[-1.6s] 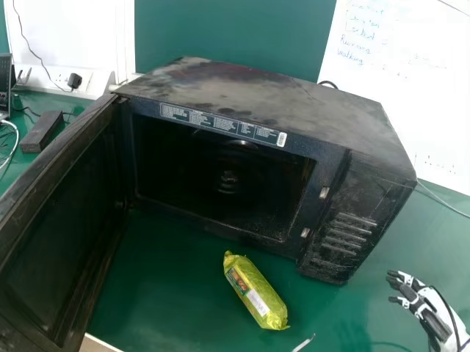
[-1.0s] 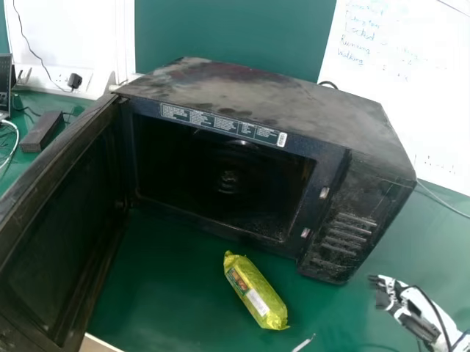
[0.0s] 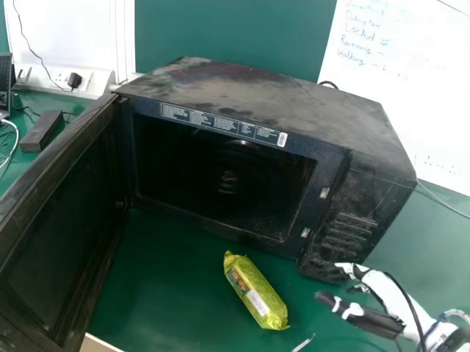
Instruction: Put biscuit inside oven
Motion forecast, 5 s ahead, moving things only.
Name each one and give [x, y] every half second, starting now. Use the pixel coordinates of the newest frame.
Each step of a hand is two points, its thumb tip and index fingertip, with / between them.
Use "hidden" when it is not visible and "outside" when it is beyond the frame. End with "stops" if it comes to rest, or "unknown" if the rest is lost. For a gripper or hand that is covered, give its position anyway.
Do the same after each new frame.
yellow-green biscuit packet: [256, 291] [256, 291] [256, 291] [256, 291] [256, 291] [255, 292] [253, 294] [252, 297] [252, 297] [250, 296] [247, 295]
right robot hand: [316, 296]/[329, 268] [297, 296]/[315, 265] [278, 296]/[301, 261] [258, 302]/[286, 263] [239, 306]/[273, 265] [226, 310]/[260, 270] [233, 317]/[266, 277] [240, 325]/[272, 284] [243, 326]/[274, 286] [237, 320]/[269, 282] [234, 313]/[263, 279]

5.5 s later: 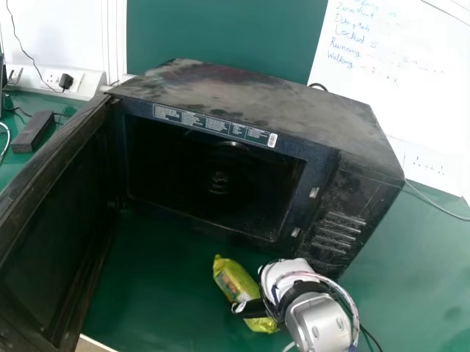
yellow-green biscuit packet: [244, 294] [236, 291] [229, 287] [221, 285] [222, 278] [225, 261] [229, 246] [227, 231] [223, 216] [219, 203] [216, 193]
right robot hand: [231, 307]/[258, 276] [225, 302]/[250, 275] [218, 298]/[242, 274] [210, 294]/[233, 273] [210, 286]/[234, 266] [213, 268]/[237, 250] [217, 251]/[242, 237] [214, 235]/[240, 222] [210, 218]/[237, 207] [207, 205]/[234, 195] [204, 195]/[230, 185]

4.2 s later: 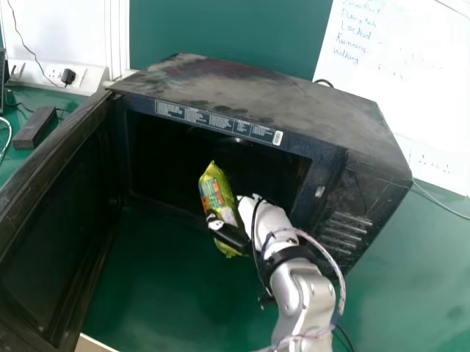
yellow-green biscuit packet: [221, 210] [218, 199] [214, 189] [212, 180] [215, 175] [218, 169] [223, 166] [225, 168] [213, 177] [208, 179] [207, 179]
right robot hand: [209, 212]/[236, 201] [205, 201]/[232, 191] [202, 190]/[228, 182] [201, 182]/[226, 173] [204, 178]/[227, 169] [207, 172]/[230, 164] [213, 168]/[235, 161] [215, 172]/[238, 162] [204, 172]/[234, 157] [196, 176]/[230, 157] [189, 187]/[224, 165]

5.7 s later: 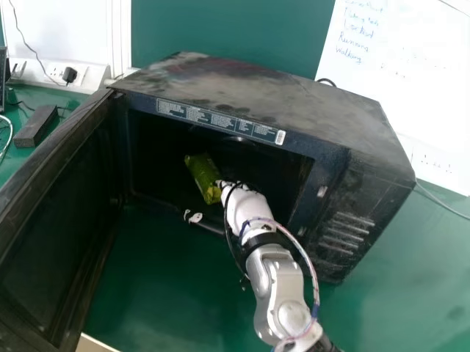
black microwave oven door: [59, 231] [59, 231] [59, 231] [59, 231] [59, 231] [64, 233] [93, 233] [183, 213] [214, 190] [216, 186] [217, 184]
right robot hand: [183, 212]/[215, 183] [190, 228]/[220, 191] [195, 234]/[231, 195] [215, 250]/[235, 215] [250, 260]/[244, 234] [302, 267]/[276, 254] [350, 272]/[316, 271] [362, 271]/[335, 273] [371, 272]/[349, 276] [376, 270]/[355, 276] [381, 270]/[360, 277]
left robot hand: outside outside outside outside outside outside [55, 212]/[79, 185] [84, 205]/[116, 179] [90, 208]/[123, 181] [110, 217]/[146, 192] [126, 213]/[163, 190]

